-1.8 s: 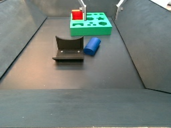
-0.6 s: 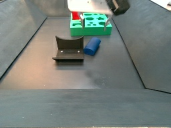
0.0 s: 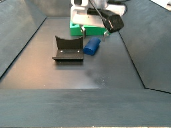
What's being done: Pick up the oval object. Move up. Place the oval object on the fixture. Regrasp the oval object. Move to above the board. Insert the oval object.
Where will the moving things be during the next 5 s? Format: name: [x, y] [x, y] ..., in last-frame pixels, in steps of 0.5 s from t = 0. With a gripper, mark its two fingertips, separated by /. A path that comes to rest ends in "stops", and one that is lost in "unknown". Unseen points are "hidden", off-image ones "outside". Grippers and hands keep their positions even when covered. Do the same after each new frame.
blue oval peg: [92, 46] [92, 46] [94, 47] [94, 46] [95, 44] [95, 37] [95, 28] [95, 19] [96, 9] [90, 10] [80, 17]
gripper: [86, 38]/[102, 41] [87, 44]/[103, 47] [92, 45]/[99, 47] [92, 44]/[99, 46] [93, 43]/[100, 44] [93, 36]/[100, 37] [93, 28]/[100, 30] [93, 20]/[101, 21] [94, 10]/[103, 11] [87, 14]/[96, 15] [77, 18]/[86, 19]

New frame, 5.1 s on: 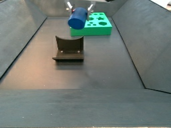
blue oval peg: [78, 18] [74, 17] [69, 15] [67, 14] [69, 25] [69, 44] stops
gripper: [75, 19]/[84, 20] [67, 19]/[77, 20] [62, 13]/[73, 14] [63, 12]/[73, 12] [64, 21]/[74, 21] [65, 39]/[73, 38] [65, 41]/[73, 41] [59, 40]/[78, 39] [56, 26]/[77, 25] [55, 11]/[77, 10] [56, 4]/[78, 2]

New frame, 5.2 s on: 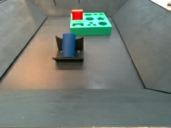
blue oval peg: [69, 45] [69, 45] [69, 45] [69, 45] [69, 45] [69, 45] [69, 45] [69, 45] [69, 45] [67, 39] [58, 23]
gripper: [56, 4]/[78, 2] [56, 6]/[78, 3] [56, 5]/[79, 3] [56, 4]/[80, 3] [56, 3]/[80, 2] [57, 10]/[81, 9] [60, 27]/[81, 25] [61, 39]/[81, 37] [61, 44]/[80, 42] [64, 41]/[73, 40] [55, 21]/[64, 22]

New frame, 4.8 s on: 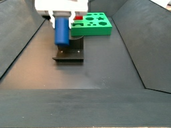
blue oval peg: [62, 31] [52, 11] [46, 0] [47, 0] hidden hidden hidden hidden hidden hidden hidden
gripper: [58, 29]/[67, 29] [48, 7]/[59, 8] outside outside outside outside outside outside outside outside outside

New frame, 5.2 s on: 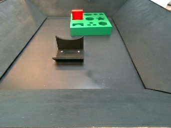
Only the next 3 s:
blue oval peg: hidden [92, 0] [90, 0] [88, 4] [88, 7] [89, 9] [88, 12]
gripper: outside outside outside [85, 1]/[91, 1] [85, 4]/[91, 4] [86, 7]/[91, 7] [85, 11]/[90, 11]

